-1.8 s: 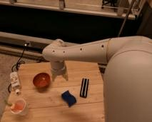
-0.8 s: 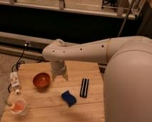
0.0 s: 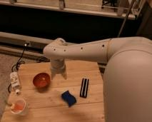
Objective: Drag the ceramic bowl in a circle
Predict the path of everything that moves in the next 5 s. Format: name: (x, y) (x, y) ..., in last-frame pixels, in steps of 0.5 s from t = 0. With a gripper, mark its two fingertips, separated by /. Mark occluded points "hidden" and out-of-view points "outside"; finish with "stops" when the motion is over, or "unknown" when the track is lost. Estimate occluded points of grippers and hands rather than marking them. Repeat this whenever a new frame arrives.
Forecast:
red-brown ceramic bowl: (42, 81) (42, 81) (42, 81) (42, 81) (41, 81) (40, 84) (39, 89) (48, 85) (56, 82) (64, 77) (59, 71)
robot's right gripper: (51, 79)/(66, 78) (49, 76)/(63, 76) (47, 80)/(60, 79) (44, 82)/(58, 80) (45, 82)/(54, 81) (48, 81)/(49, 81) (47, 85)/(48, 84) (53, 88)/(54, 88) (64, 83)/(65, 82) (71, 75)/(72, 75) (66, 68)/(67, 68)

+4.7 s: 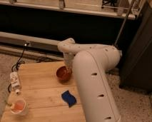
red-brown ceramic bowl: (64, 74) (55, 70) (41, 74) (39, 85) (52, 93) (59, 86) (64, 76) (57, 71) (47, 72) (39, 76) (43, 79)
robot's right gripper: (71, 72)/(71, 72) (61, 68)/(62, 67) (48, 71)/(49, 71) (44, 80)/(45, 79) (59, 88)/(60, 88) (69, 83)/(70, 83) (72, 74)/(73, 74) (64, 70)/(65, 70) (54, 71)/(55, 71) (45, 72)/(46, 72) (45, 82)/(46, 82)

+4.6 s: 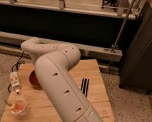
red-brown ceramic bowl: (37, 77) (44, 79) (52, 81) (59, 84) (58, 76) (51, 74) (42, 78) (38, 86) (46, 91) (56, 88) (63, 82)
robot's right gripper: (43, 73)/(44, 73) (46, 84)/(47, 83) (57, 86)/(58, 86) (66, 81)/(67, 80) (66, 72)/(67, 72) (59, 72)/(60, 71) (48, 74)/(49, 73) (45, 80)/(46, 80) (53, 85)/(54, 84) (64, 84)/(65, 83) (70, 79)/(71, 79)

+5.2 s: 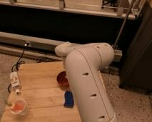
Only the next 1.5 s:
red-brown ceramic bowl: (64, 79) (57, 77) (50, 75) (46, 74)
robot's right gripper: (72, 77)/(73, 77) (69, 72)/(70, 72) (59, 71)/(60, 70) (49, 74)/(49, 74)

